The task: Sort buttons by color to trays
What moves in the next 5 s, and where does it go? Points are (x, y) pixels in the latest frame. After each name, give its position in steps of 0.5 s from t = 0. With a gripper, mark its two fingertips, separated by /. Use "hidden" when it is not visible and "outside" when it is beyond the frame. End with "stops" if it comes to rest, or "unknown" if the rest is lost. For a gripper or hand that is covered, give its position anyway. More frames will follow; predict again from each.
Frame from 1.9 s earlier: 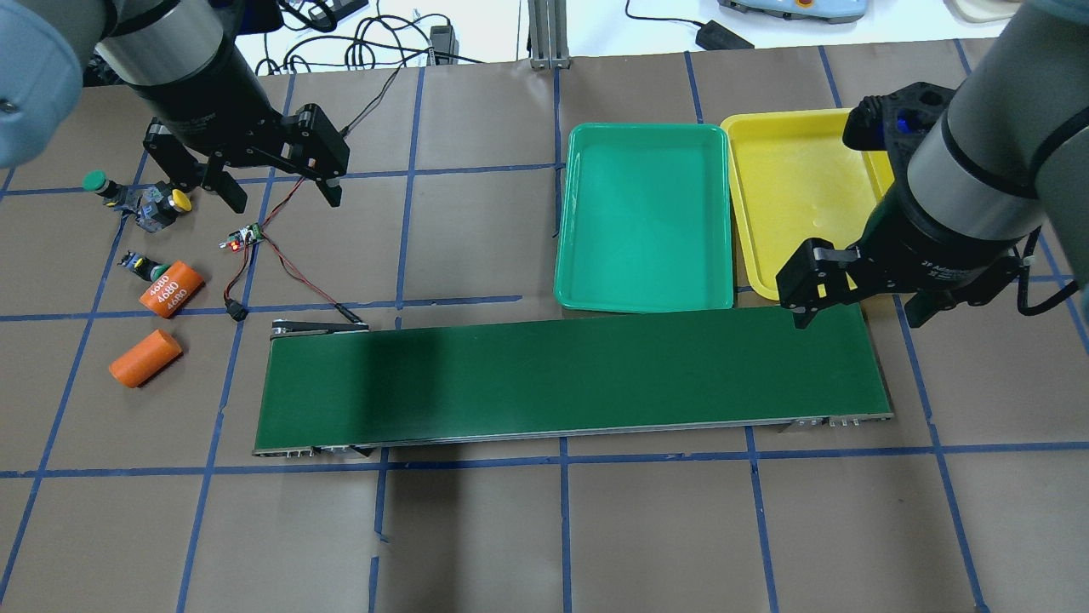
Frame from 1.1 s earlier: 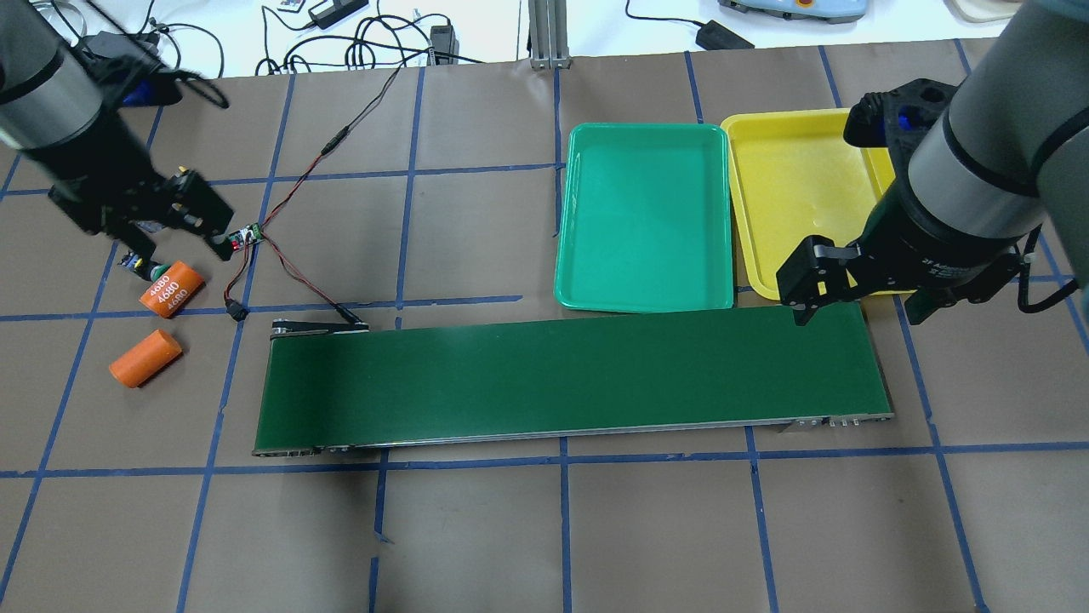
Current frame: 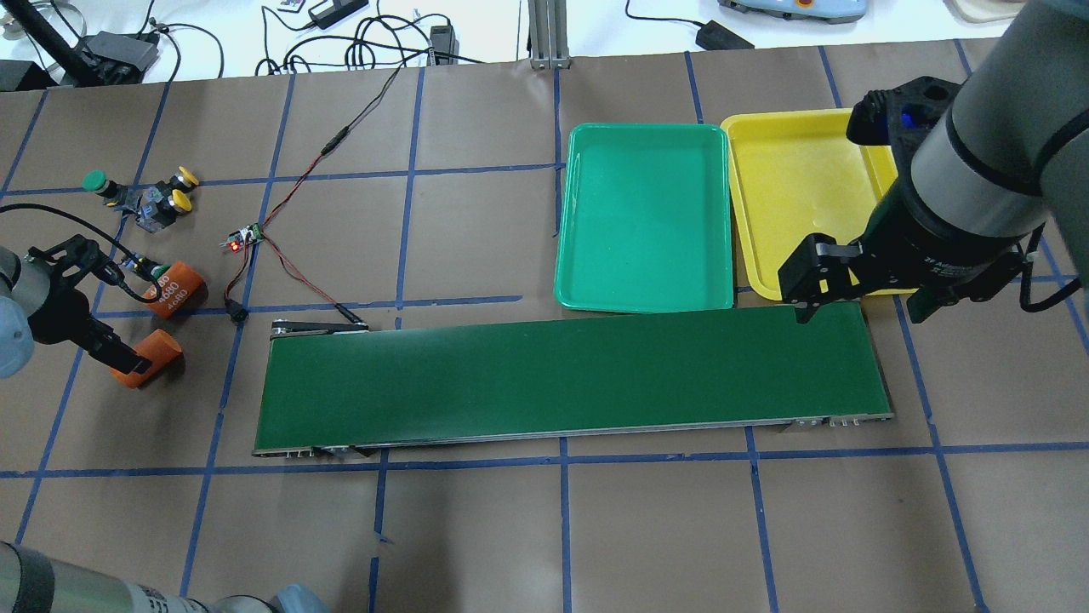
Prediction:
plain orange cylinder: (145, 358) (145, 358) (148, 354) (212, 365) (291, 382) (312, 387) (330, 390) (344, 390) (357, 390) (370, 388) (384, 387)
robot's left gripper: (108, 336)/(145, 366) (127, 343)/(156, 372) (134, 353)/(152, 371) (196, 336)/(210, 361) (290, 385)/(300, 415) (271, 362)/(291, 414) (176, 298)/(203, 344) (118, 283)/(149, 316) (126, 297)/(161, 324) (140, 304)/(175, 326) (144, 291)/(164, 305)

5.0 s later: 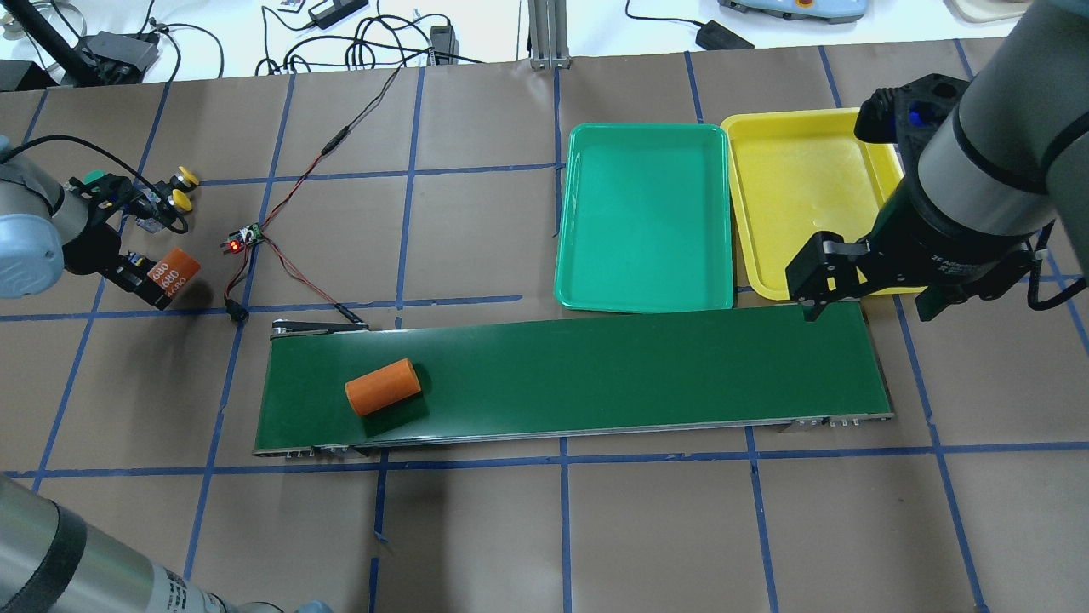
plain orange cylinder: (383, 387) (397, 387) (411, 385) (425, 385) (439, 383) (453, 382) (467, 381) (481, 380) (496, 379) (511, 378) (526, 377)
orange cylinder marked 4680: (168, 276) (190, 294) (269, 329) (314, 375) (340, 393) (354, 392) (367, 390) (381, 387) (395, 385) (410, 384) (426, 383)
green push button: (146, 267) (151, 269) hidden hidden hidden (151, 269) (151, 269) (151, 269) (154, 266) (156, 261) (181, 272)
robot's left gripper: (145, 292)/(165, 306) (160, 308)/(176, 327) (241, 334)/(251, 362) (290, 378)/(298, 410) (235, 329)/(253, 386) (147, 254)/(148, 307) (112, 236)/(119, 278) (109, 249)/(143, 274) (121, 265)/(165, 278) (126, 270)/(168, 281) (140, 270)/(182, 277)
robot's right gripper: (810, 310)/(915, 311) (812, 310)/(918, 311) (813, 310)/(918, 311) (820, 306)/(925, 309) (822, 304)/(927, 308) (834, 300)/(940, 306) stops

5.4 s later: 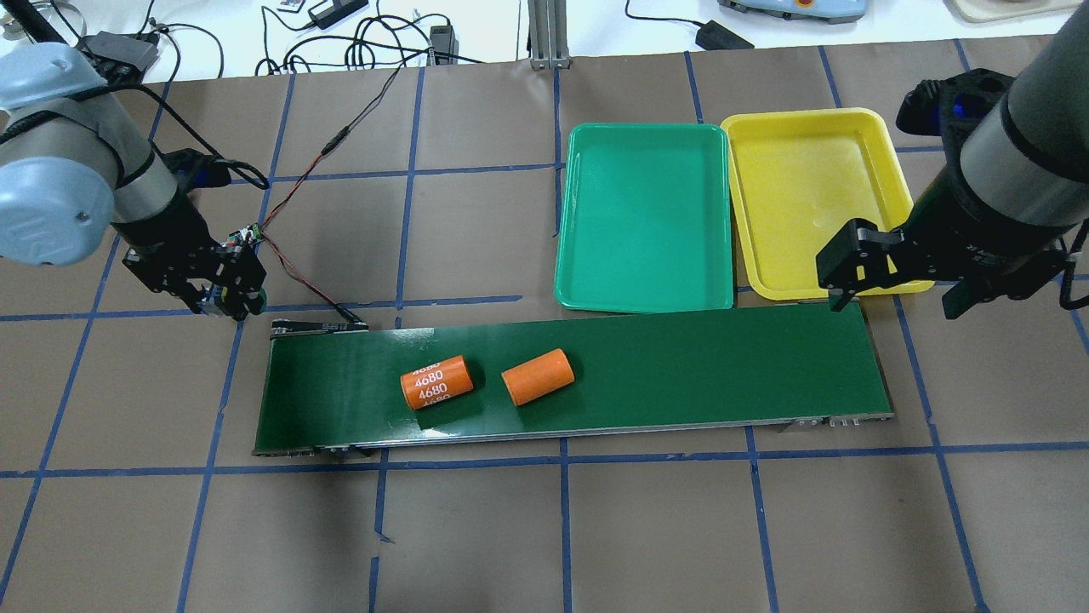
plain orange cylinder: (538, 376) (553, 375) (566, 375) (580, 374) (596, 373) (611, 372) (625, 371) (640, 371) (653, 370) (666, 368) (680, 368)
orange cylinder marked 4680: (437, 381) (452, 380) (465, 380) (478, 376) (494, 373) (509, 372) (523, 371) (537, 370) (551, 370) (562, 368) (577, 367)
green push button: (230, 300) (290, 351) (333, 384) (350, 397) (370, 412) (385, 411) (399, 410) (414, 409) (427, 409) (440, 407) (454, 406)
robot's left gripper: (204, 309)/(255, 309) (285, 376)/(342, 370) (309, 400)/(370, 395) (225, 320)/(295, 305) (120, 235)/(183, 214) (116, 198)/(172, 179) (118, 207)/(170, 188) (125, 214)/(177, 193) (126, 217)/(178, 197) (135, 229)/(181, 211) (135, 234)/(182, 217)

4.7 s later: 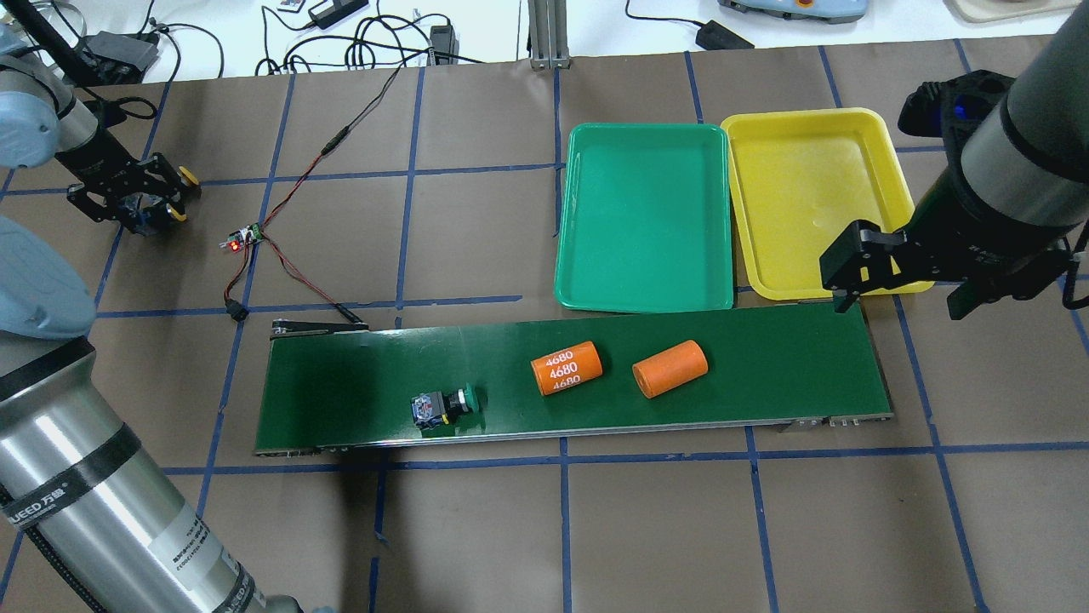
plain orange cylinder: (670, 368) (686, 368) (702, 366) (716, 366) (730, 364) (744, 364) (757, 363) (772, 362) (788, 361) (803, 361) (818, 359)
orange cylinder marked 4680: (567, 368) (583, 367) (598, 366) (612, 364) (625, 364) (639, 363) (653, 362) (668, 361) (682, 359) (697, 359) (711, 358)
green push button: (444, 407) (460, 406) (476, 405) (490, 403) (504, 402) (517, 401) (531, 401) (546, 400) (562, 398) (576, 398) (590, 397)
yellow push button: (156, 215) (190, 218) (254, 259) (308, 346) (353, 372) (373, 363) (393, 354) (410, 349) (422, 347) (436, 347) (450, 346)
robot's left gripper: (137, 232)/(179, 215) (147, 234)/(198, 218) (222, 272)/(284, 268) (280, 359)/(338, 353) (330, 384)/(385, 377) (321, 357)/(387, 349) (218, 281)/(284, 269) (118, 179)/(179, 170) (59, 173)/(113, 175) (77, 188)/(125, 189) (99, 194)/(124, 194)
robot's right gripper: (841, 303)/(946, 310) (842, 302)/(948, 310) (842, 303)/(948, 310) (842, 306)/(949, 313) (843, 297)/(951, 313) (845, 275)/(938, 334) (843, 275)/(924, 346) (816, 282)/(874, 364) (782, 293)/(830, 376) (756, 315)/(804, 397) (751, 323)/(797, 402)

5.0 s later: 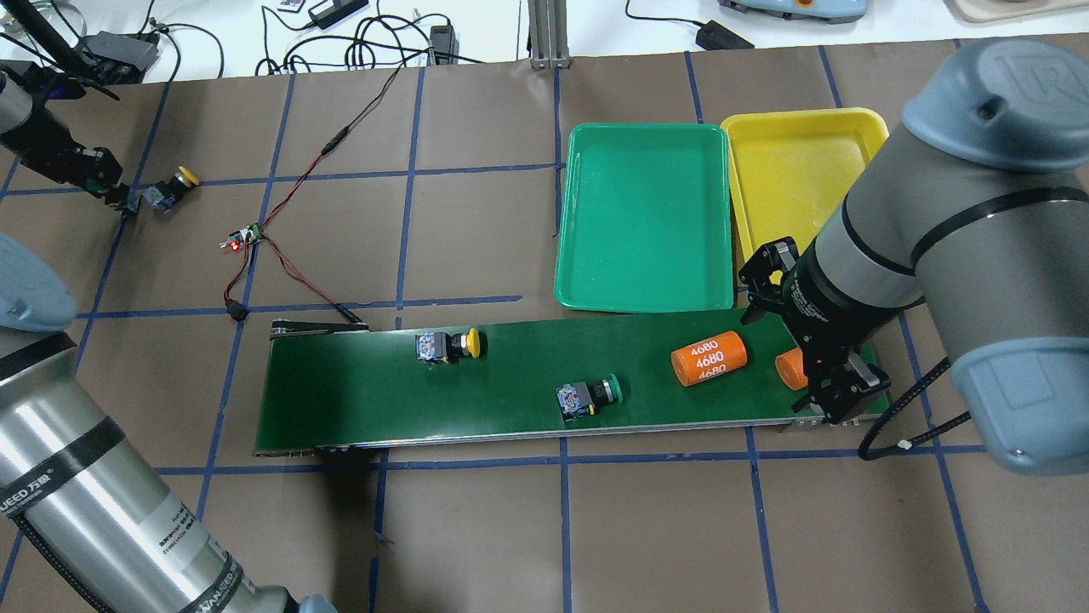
plain orange cylinder: (817, 359) (831, 358) hidden hidden hidden hidden hidden hidden (922, 325) stops
orange cylinder marked 4680: (710, 358) (723, 358) (739, 356) (755, 356) hidden hidden hidden hidden hidden (844, 349) (855, 347)
green push button: (589, 397) (603, 395) (618, 394) (634, 393) (648, 393) (663, 393) (676, 391) (680, 366) (675, 308) (669, 238) (668, 251)
yellow push button: (449, 346) (462, 346) (475, 344) (491, 344) (505, 344) (519, 343) (533, 342) (547, 342) (562, 341) (576, 339) (588, 339)
green push button: (111, 191) (115, 191) (190, 256) (301, 349) (338, 367) (388, 376) (422, 379) (436, 378) (451, 376) (465, 376) (477, 374)
robot's left gripper: (97, 194)/(125, 194) (106, 198)/(124, 196) (181, 257)/(203, 253) (289, 354)/(312, 354) (330, 373)/(353, 374) (368, 366)/(416, 364) (404, 352)/(467, 342) (281, 271)/(338, 257) (137, 180)/(196, 162) (111, 175)/(165, 152) (132, 186)/(182, 163)
robot's right gripper: (752, 323)/(798, 403) (731, 318)/(768, 394) (692, 335)/(724, 407) (658, 355)/(692, 420) (650, 358)/(681, 421) (648, 353)/(677, 415) (647, 361)/(675, 419) (653, 370)/(666, 397) (649, 303)/(662, 330) (642, 228)/(652, 254) (650, 216)/(665, 251)

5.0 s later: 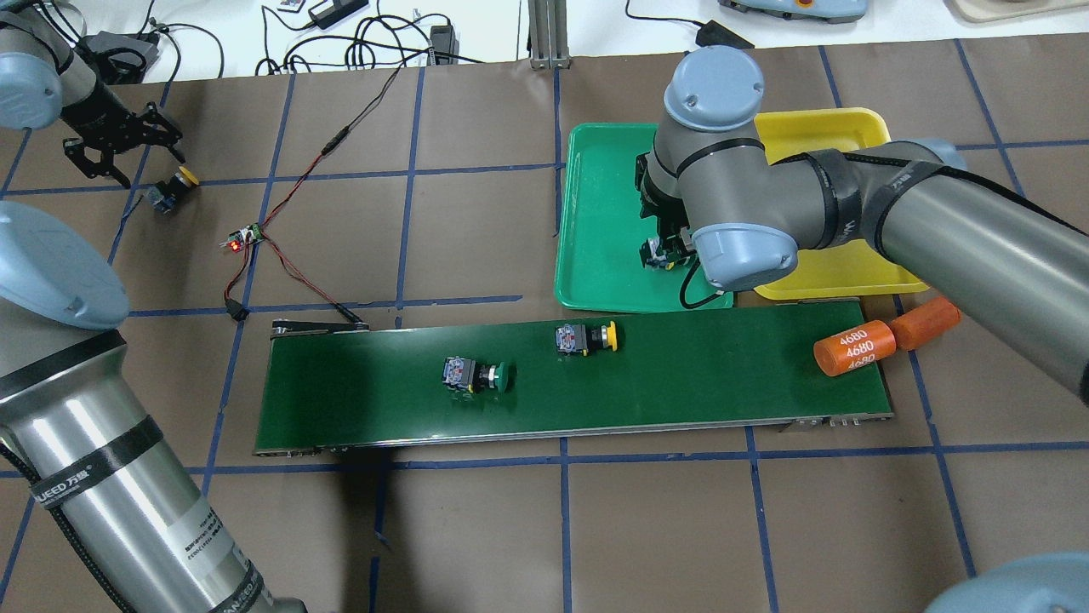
orange cylinder marked 4680: (854, 347) (868, 347) (907, 350) (939, 363) (953, 376) stops
yellow push button: (587, 339) (599, 337) (615, 336) (631, 335) (645, 335) (657, 335) (683, 327) (759, 285) (821, 249) (825, 242) (822, 240)
green push button: (476, 375) (489, 373) (504, 373) (519, 372) (533, 371) (547, 370) (561, 369) (574, 368) (586, 368) (598, 368) (612, 367)
yellow push button: (172, 189) (172, 189) (172, 189) (172, 189) (176, 186) (186, 180) (214, 186) (307, 235) (378, 290) (385, 336) (395, 360)
robot's left gripper: (131, 185)/(181, 162) (144, 192)/(191, 168) (147, 200)/(194, 176) (142, 198)/(191, 175) (145, 201)/(193, 178) (154, 203)/(197, 182) (184, 183)/(233, 165) (281, 212)/(339, 204) (352, 301)/(410, 303) (363, 355)/(416, 366) (350, 321)/(412, 336)
robot's right gripper: (651, 218)/(663, 248) (657, 218)/(682, 274) (648, 256)/(677, 315) (635, 295)/(662, 353) (631, 316)/(659, 372) (637, 338)/(656, 375) (655, 320)/(670, 344) (727, 279)/(745, 301) (804, 241)/(824, 261) (812, 217)/(842, 247) (812, 204)/(862, 253)

